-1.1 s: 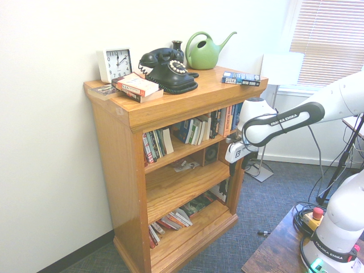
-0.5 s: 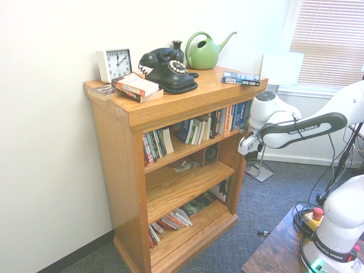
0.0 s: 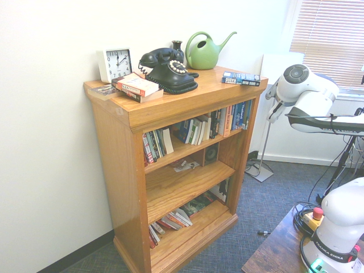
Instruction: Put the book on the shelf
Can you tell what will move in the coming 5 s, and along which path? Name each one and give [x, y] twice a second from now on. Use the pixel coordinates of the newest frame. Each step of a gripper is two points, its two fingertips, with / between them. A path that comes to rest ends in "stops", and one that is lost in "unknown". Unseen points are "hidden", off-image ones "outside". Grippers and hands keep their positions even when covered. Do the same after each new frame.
blue paperback book: [241, 78] [241, 78] [241, 78] [241, 78] [241, 78] [241, 77] [242, 74] [239, 88] [233, 112] [228, 137] [219, 145]
robot gripper: [271, 118]/[281, 107] [264, 108]/[271, 95] [256, 97]/[261, 84] [250, 89]/[253, 75] [249, 85]/[252, 77] [250, 82]/[252, 76] [251, 80]/[254, 75] [248, 94]/[251, 89] [242, 119]/[245, 114] [236, 144]/[239, 139] [227, 151]/[230, 147]

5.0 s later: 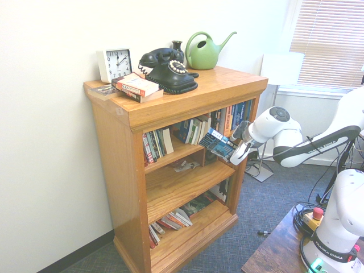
blue paperback book: [219, 145] [207, 142] [200, 133] [193, 138] [186, 139] [184, 138] [181, 138] [178, 138] stops
robot gripper: [227, 151]/[230, 147] [214, 150]/[218, 145] [205, 140]/[209, 136] [198, 146]/[202, 142] [190, 147]/[194, 143] [188, 144]/[191, 140] [183, 142]/[187, 138] [179, 140]/[183, 137] [177, 140]/[182, 136] [175, 141]/[183, 135] [177, 143]/[188, 135]

